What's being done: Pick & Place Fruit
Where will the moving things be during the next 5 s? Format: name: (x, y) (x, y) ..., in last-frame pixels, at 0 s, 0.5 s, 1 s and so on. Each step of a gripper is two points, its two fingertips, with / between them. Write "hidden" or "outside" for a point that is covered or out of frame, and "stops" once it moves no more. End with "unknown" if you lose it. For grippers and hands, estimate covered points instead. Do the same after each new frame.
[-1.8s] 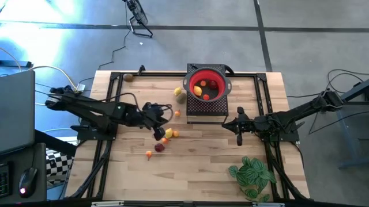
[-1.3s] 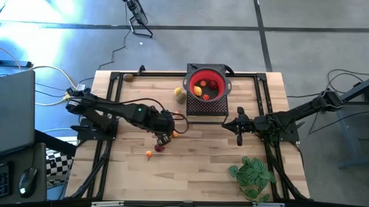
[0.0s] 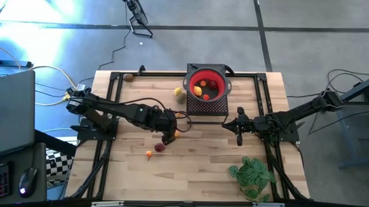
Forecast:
robot's left gripper: (166, 119)/(173, 131) (165, 122)/(173, 133) (161, 127)/(168, 138) (165, 127)/(172, 138) stops

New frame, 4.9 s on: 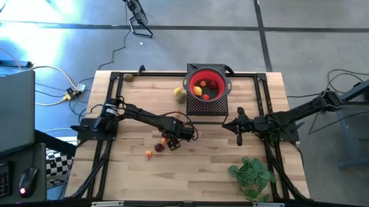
yellow lemon: hidden hidden hidden hidden hidden hidden hidden hidden (192, 86) (202, 80) (209, 78)
robot's left gripper: (165, 128)/(170, 140) (165, 129)/(170, 139) (167, 130)/(170, 138) (167, 131)/(170, 138) (167, 131)/(169, 138) (166, 127)/(168, 134) (167, 117)/(170, 125) (177, 97)/(181, 105) (191, 79)/(196, 87) (200, 77)/(204, 85) (208, 75)/(212, 82)

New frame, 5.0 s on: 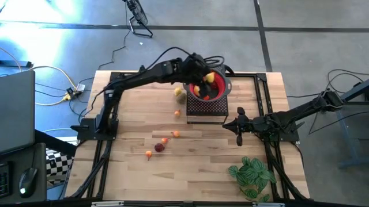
yellow lemon: (209, 78) (208, 79) (206, 84) (206, 85) (208, 88) hidden hidden hidden hidden (205, 88) (205, 88)
robot's left gripper: (208, 75)/(212, 82) (206, 77)/(209, 84) (202, 83)/(206, 89) (202, 84)/(206, 90) (202, 83)/(207, 91) (206, 77)/(210, 84) (208, 78)/(210, 81) (212, 86)/(212, 86) (203, 94)/(203, 94) (181, 106)/(181, 106) (181, 134)/(181, 134)

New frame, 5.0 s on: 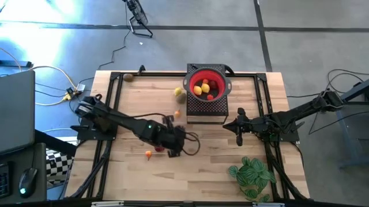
robot's left gripper: (181, 134)/(181, 134) (182, 142)/(182, 142) (177, 138)/(177, 138) (173, 127)/(173, 127) (173, 125)/(174, 126) (173, 121)/(175, 130) (173, 122)/(175, 131) (173, 122)/(175, 132) (174, 125)/(176, 134) (174, 127)/(176, 136) (175, 128)/(177, 137)

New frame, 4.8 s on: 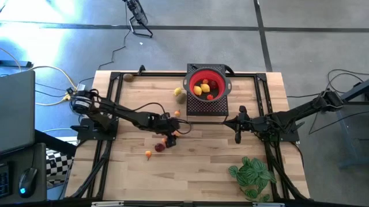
small orange cherry: (176, 134) (176, 134) (176, 134) (176, 134) (176, 134) (176, 134) (176, 134) (176, 134) (177, 133) hidden (201, 107)
robot's left gripper: (176, 127)/(178, 137) (175, 128)/(177, 137) (175, 128)/(177, 137) (176, 128)/(177, 137) (176, 129)/(177, 138) (176, 129)/(177, 138) (176, 130)/(177, 137) (176, 131)/(177, 136) (177, 131)/(178, 135) (182, 126)/(183, 131) (201, 104)/(201, 110)

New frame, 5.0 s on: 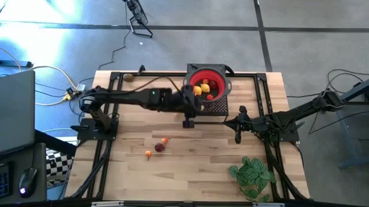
small orange cherry: (201, 107) (208, 84) (209, 81) (208, 80) (207, 81) (206, 82) (205, 82) hidden (201, 83) stops
robot's left gripper: (201, 104)/(201, 110) (207, 80)/(209, 86) (209, 79)/(211, 83) (208, 77)/(210, 82) (206, 80)/(208, 84) (207, 79)/(209, 84) (208, 74)/(212, 83) (205, 80)/(206, 84) (202, 104)/(202, 104) (182, 113)/(182, 113) (156, 105)/(156, 105)

